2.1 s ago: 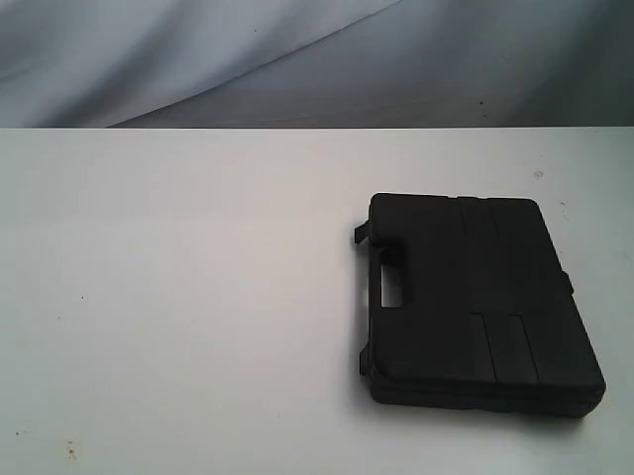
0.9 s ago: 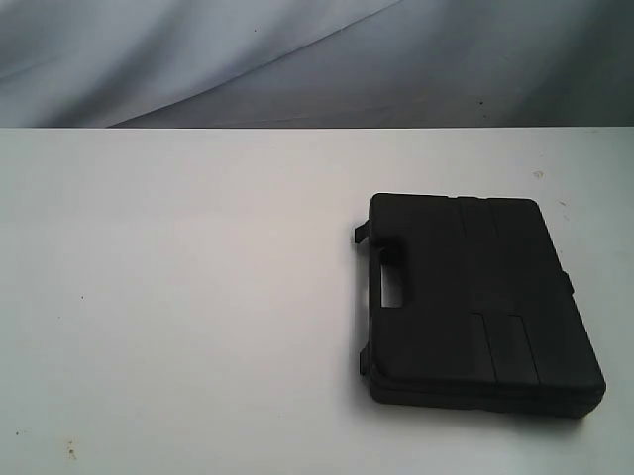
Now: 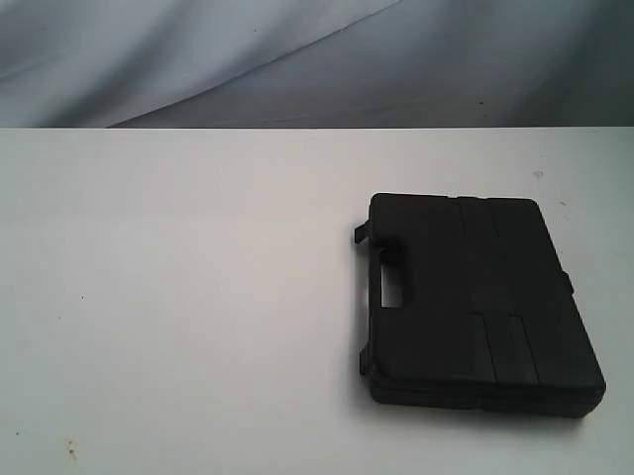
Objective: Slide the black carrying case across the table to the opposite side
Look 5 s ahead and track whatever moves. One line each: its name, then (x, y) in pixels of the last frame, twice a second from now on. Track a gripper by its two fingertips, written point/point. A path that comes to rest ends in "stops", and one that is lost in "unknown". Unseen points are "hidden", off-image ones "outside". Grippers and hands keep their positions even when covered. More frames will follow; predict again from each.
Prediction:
robot's right gripper: outside outside (627, 167)/(627, 167) (507, 212)/(507, 212) (408, 218)/(408, 218) (381, 232)/(381, 232) (373, 240)/(373, 240) (362, 239)/(384, 240) (365, 266)/(388, 267) (363, 283)/(385, 284) (367, 284)/(381, 285)

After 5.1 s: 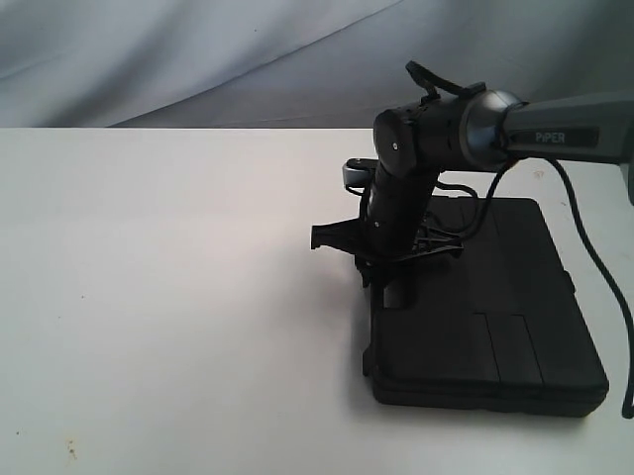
black carrying case: (480, 300) (427, 289) (373, 278) (363, 276) (371, 278) (381, 279) (388, 278) stops
robot's right gripper: (367, 284)/(381, 285) (328, 281)/(341, 282) (267, 267)/(279, 269) (265, 268)/(277, 270) (255, 271)/(281, 274) (275, 275)/(302, 275) (283, 274)/(310, 272) (285, 236)/(313, 234) (286, 183)/(286, 183) (376, 145)/(376, 145) (545, 134)/(545, 134)

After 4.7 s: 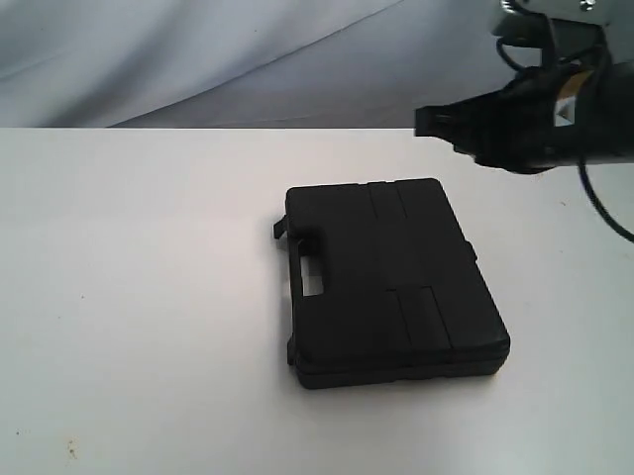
robot's right gripper: (456, 142)/(456, 142) (590, 131)/(590, 131) outside outside outside outside outside stops

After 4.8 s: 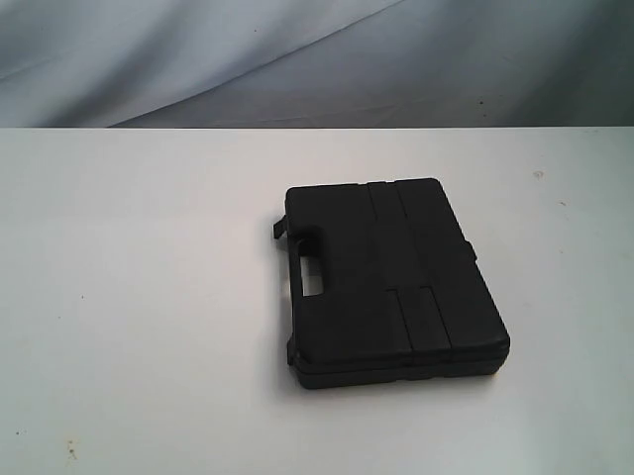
robot's left gripper: outside outside outside outside (175, 185)/(175, 185) (235, 190)/(235, 190) (281, 229)/(281, 229) (299, 241)/(300, 241) (293, 246)/(329, 242) (289, 267)/(324, 264) (296, 284)/(311, 283)

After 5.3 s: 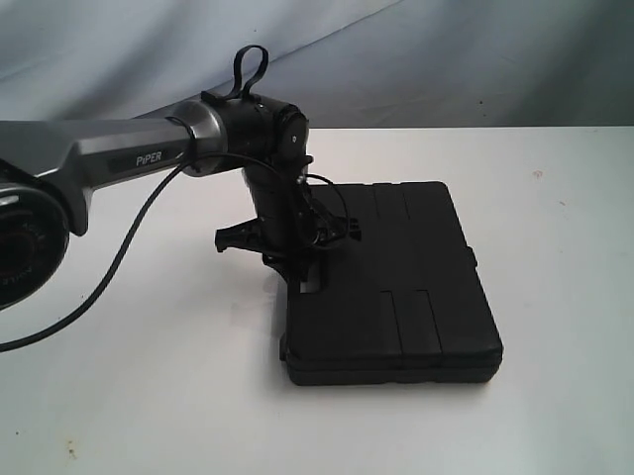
black carrying case: (385, 279) (362, 280) (307, 280) (260, 280) (212, 279) (177, 280) (167, 280) (164, 280) stops
robot's left gripper: (298, 281)/(310, 280) (281, 281)/(293, 280) (227, 282)/(239, 281) (181, 282)/(193, 282) (143, 278)/(154, 278) (107, 282)/(119, 282) (92, 281)/(104, 282) (89, 280)/(107, 281) (66, 274)/(110, 278) (70, 258)/(115, 260) (48, 241)/(97, 242)

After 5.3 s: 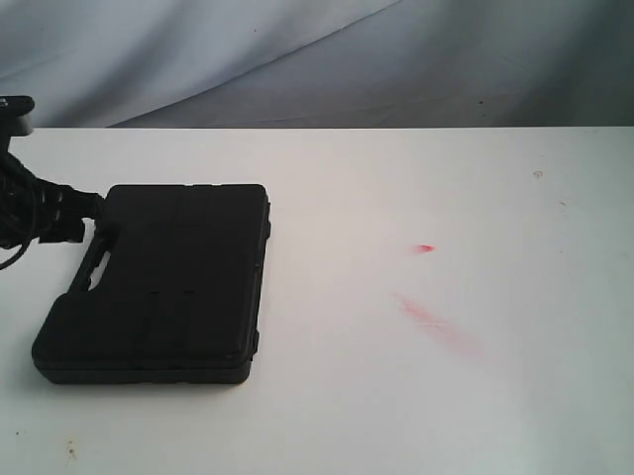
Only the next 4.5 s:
robot's left gripper: (34, 239)/(86, 237) (1, 242)/(55, 236) outside outside outside outside outside outside outside outside

